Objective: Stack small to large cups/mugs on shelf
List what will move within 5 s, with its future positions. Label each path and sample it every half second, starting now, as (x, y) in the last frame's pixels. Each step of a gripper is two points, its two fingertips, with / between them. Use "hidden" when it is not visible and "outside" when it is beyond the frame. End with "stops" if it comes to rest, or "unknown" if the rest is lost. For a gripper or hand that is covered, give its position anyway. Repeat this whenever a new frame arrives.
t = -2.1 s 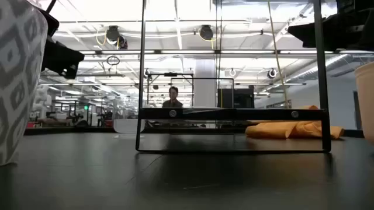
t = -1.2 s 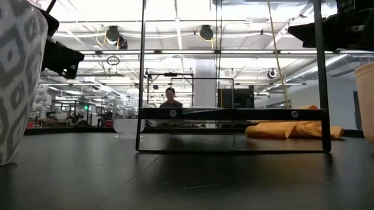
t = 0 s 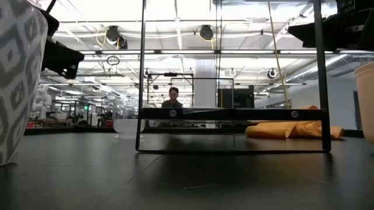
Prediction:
left gripper: (84, 57)/(75, 73) (84, 57)/(75, 73) (84, 57)/(75, 73) (84, 57)/(75, 73) (84, 57)/(75, 73) (84, 55)/(76, 72) (86, 51)/(76, 70) (86, 49)/(76, 69) (87, 49)/(76, 68) (87, 44)/(77, 66) (88, 35)/(77, 61)

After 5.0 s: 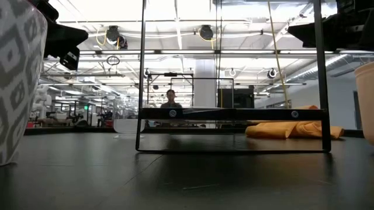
left gripper: (88, 35)/(77, 61) (68, 22)/(76, 45) (55, 10)/(77, 27) (67, 0)/(86, 4) (72, 0)/(94, 11) (71, 0)/(85, 7) (66, 6)/(83, 12) (60, 5)/(78, 14) (59, 0)/(73, 11) (69, 0)/(83, 12) (73, 8)/(90, 17)

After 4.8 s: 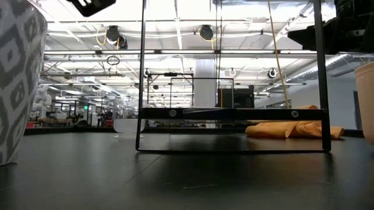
white mug with gray diamond pattern: (14, 79) (14, 79) (14, 79) (14, 79) (14, 79) (14, 79) (20, 72) (29, 55) (40, 24) (65, 27) (96, 37)
left gripper: (77, 0)/(92, 13) (67, 20)/(86, 24) (56, 41)/(80, 35) (46, 61)/(74, 46) (43, 82)/(75, 56) (36, 77)/(76, 55) (46, 67)/(79, 51) (54, 50)/(79, 40) (53, 20)/(75, 16) (69, 16)/(83, 10) (95, 21)/(102, 16)

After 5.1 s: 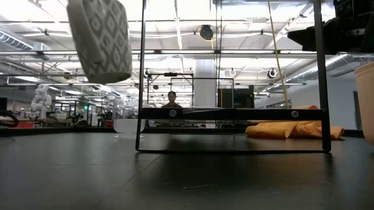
white mug with gray diamond pattern: (102, 38) (131, 42) (161, 45) (186, 49) (195, 56) (201, 61) (206, 65) (211, 61) (214, 65) (213, 68) (214, 68)
left gripper: (100, 22)/(106, 17) (129, 28)/(134, 25) (157, 34)/(161, 32) (181, 40)/(185, 39) (189, 46)/(193, 44) (195, 48)/(199, 47) (200, 51)/(203, 49) (203, 46)/(207, 44) (206, 49)/(209, 48) stops

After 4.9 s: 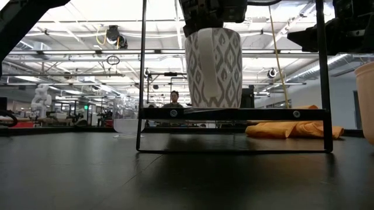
left gripper: (206, 52)/(209, 51) (208, 50)/(212, 51) (209, 48)/(216, 55) (209, 45)/(218, 55) (207, 43)/(218, 52) outside outside outside outside outside outside

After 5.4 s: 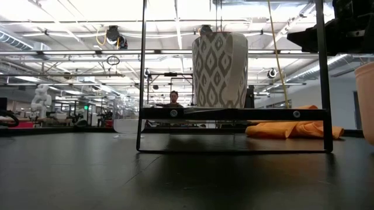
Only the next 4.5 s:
left gripper: outside (132, 0)/(117, 9) (121, 1)/(104, 16) (111, 5)/(93, 26) (109, 26)/(91, 44) (101, 38)/(89, 55) (92, 46)/(79, 62) (89, 41)/(78, 61) (81, 57)/(75, 72) (82, 67)/(74, 83)

